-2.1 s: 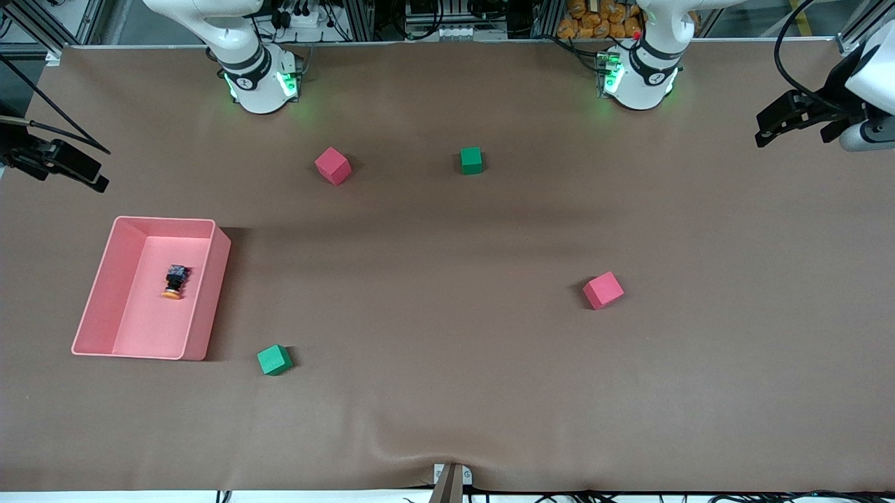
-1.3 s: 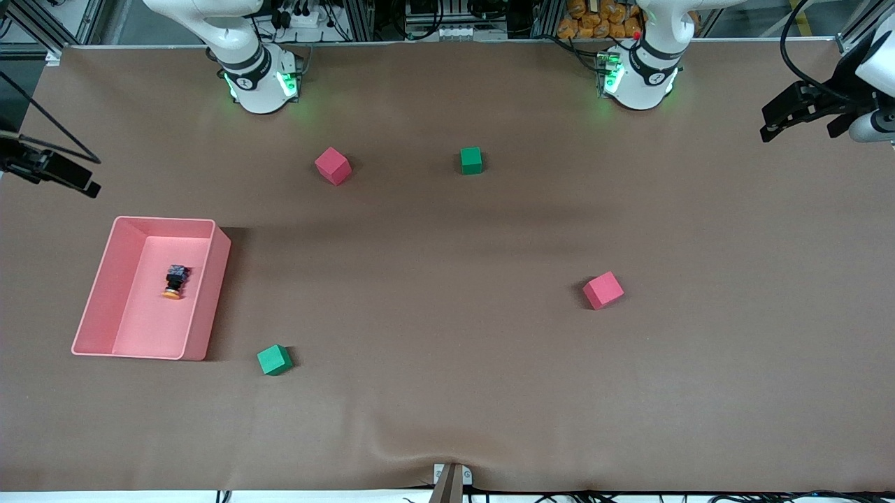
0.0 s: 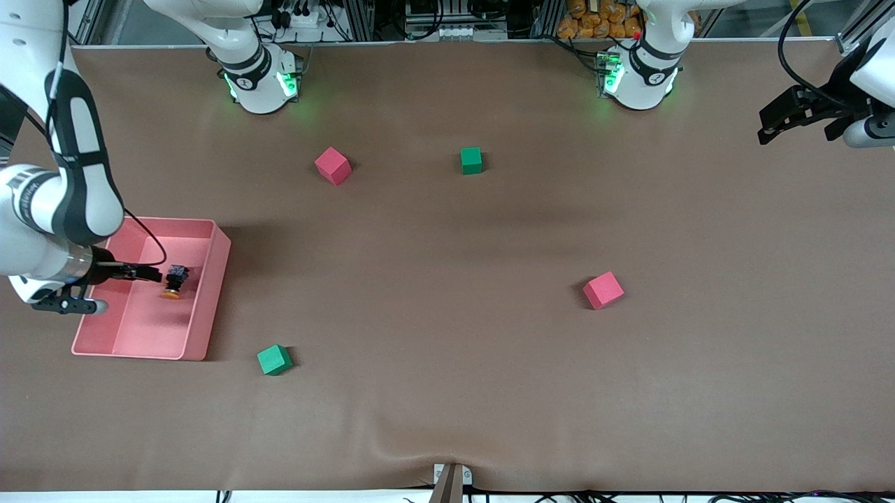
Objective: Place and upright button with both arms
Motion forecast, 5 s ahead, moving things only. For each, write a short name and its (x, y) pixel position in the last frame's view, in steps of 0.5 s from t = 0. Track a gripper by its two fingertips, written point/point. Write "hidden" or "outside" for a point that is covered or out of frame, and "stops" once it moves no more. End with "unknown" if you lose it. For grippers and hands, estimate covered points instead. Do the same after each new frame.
black push button with orange cap: (175, 281) (175, 281) (175, 281) (198, 282) (220, 283) (243, 284) (401, 279) (466, 267) (476, 257) stops
robot's left gripper: (762, 140)/(825, 135) (763, 141)/(825, 137) (763, 142)/(825, 137) (764, 142)/(826, 137) (765, 141)/(828, 136) (766, 141)/(829, 136) (769, 141)/(832, 136) (769, 141)/(832, 136) (769, 141)/(833, 136) (764, 143)/(827, 138) (713, 158)/(773, 159)
robot's right gripper: (121, 275)/(157, 278) (140, 285)/(174, 288) (152, 287)/(185, 290) (165, 291)/(177, 292) (148, 289)/(161, 290) (223, 297)/(238, 299) (404, 293)/(419, 293) (461, 272)/(474, 271) (467, 264)/(485, 262) (431, 289)/(469, 290) (301, 300)/(343, 309)

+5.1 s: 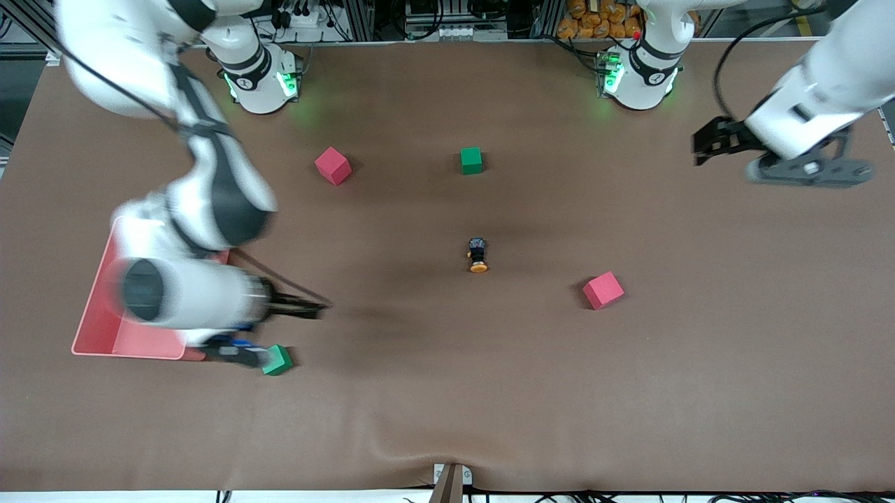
robot's left gripper: (700, 161)/(760, 164) (596, 201)/(642, 209) (514, 225)/(555, 231) (468, 252)/(507, 255) (465, 253)/(501, 256) (466, 255)/(498, 257) (465, 251)/(490, 254) (464, 249)/(488, 252) (467, 249)/(482, 251) (467, 252)/(483, 252) (449, 253)/(465, 251)
robot's right gripper: (273, 297)/(315, 308) (123, 257)/(170, 277) (42, 177)/(94, 194) (24, 167)/(77, 180) (24, 179)/(77, 191) (25, 180)/(80, 189) (41, 174)/(96, 182) stops

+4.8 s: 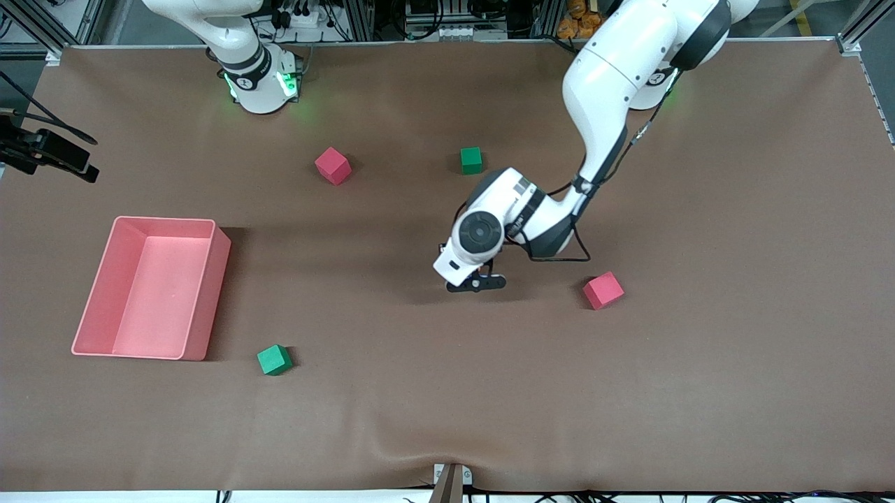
black push button with orange cap: hidden hidden (432, 258) (422, 258) (415, 268) (408, 271) stops
robot's left gripper: (458, 253)/(474, 251) (433, 255)/(448, 251) (418, 254)/(434, 250) (414, 255)/(430, 253) (408, 269)/(424, 269) (402, 273)/(418, 274) (399, 274)/(414, 276) (399, 275)/(418, 277) (387, 254)/(422, 251) (391, 211)/(427, 197) (466, 196)/(514, 178)

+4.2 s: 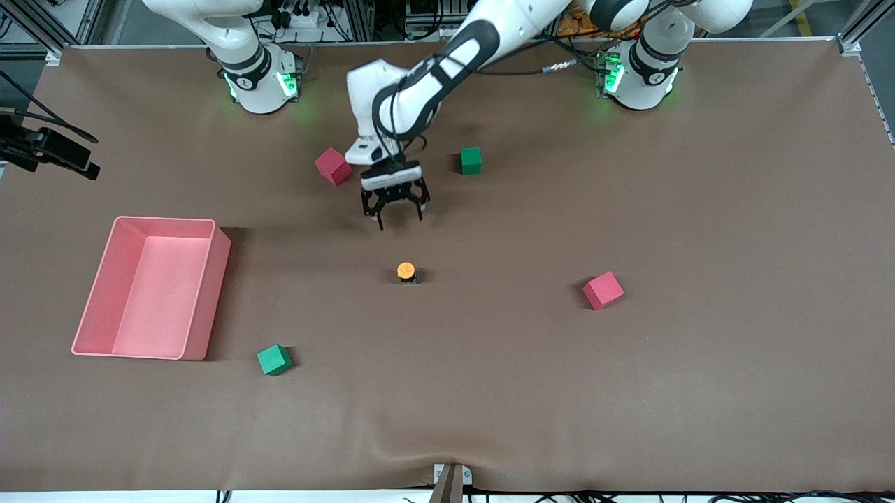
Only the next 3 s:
robot's left gripper: (383, 229)/(418, 221) (409, 202)/(450, 186) (528, 186)/(580, 166) (689, 179)/(751, 167) (748, 164)/(810, 157) (777, 143)/(839, 142) (770, 142)/(832, 142)

